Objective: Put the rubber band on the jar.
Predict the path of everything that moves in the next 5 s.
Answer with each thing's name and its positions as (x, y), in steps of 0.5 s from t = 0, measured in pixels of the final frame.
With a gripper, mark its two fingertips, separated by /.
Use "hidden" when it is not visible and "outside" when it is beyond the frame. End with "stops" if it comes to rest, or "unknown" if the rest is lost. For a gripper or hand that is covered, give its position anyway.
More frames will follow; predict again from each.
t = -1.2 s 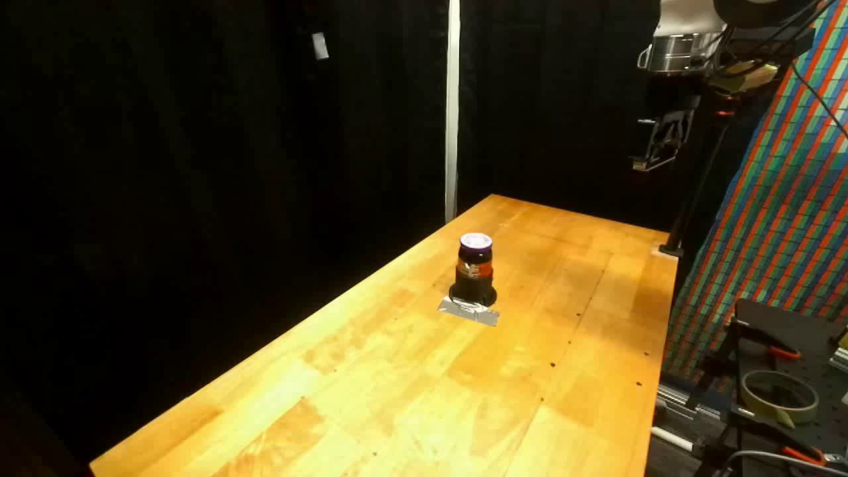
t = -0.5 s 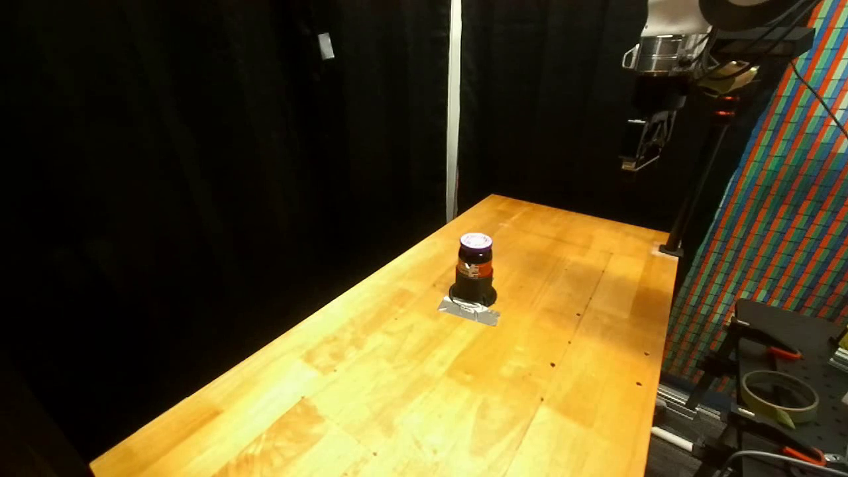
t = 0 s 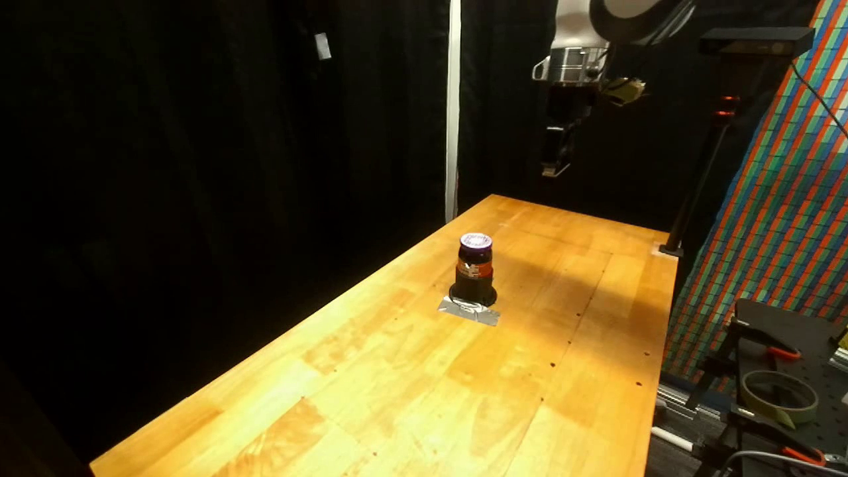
thin rubber band: (560, 170) (527, 190) (495, 210) (464, 230) (466, 240) (469, 245) (470, 246) (474, 249) (478, 252) stops
gripper: (562, 175)/(551, 186) (508, 206)/(497, 217) (482, 220)/(471, 230) (471, 232)/(460, 242) (474, 242)/(463, 256) (478, 242)/(468, 258) (479, 241)/(469, 258) (481, 242)/(471, 259) (488, 244)/(479, 261) (510, 252)/(503, 270) (505, 261)/(502, 273)

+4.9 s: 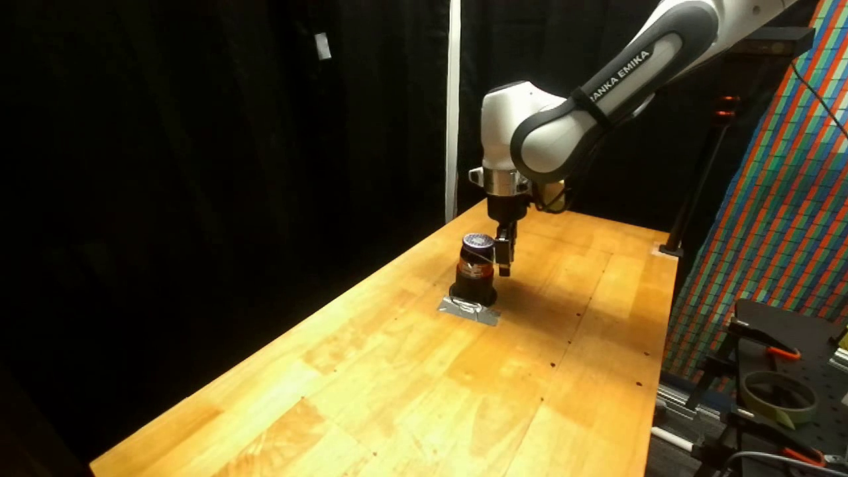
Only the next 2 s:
gripper: (509, 260)/(506, 274) (502, 258)/(501, 262) (509, 249)/(509, 254) stops

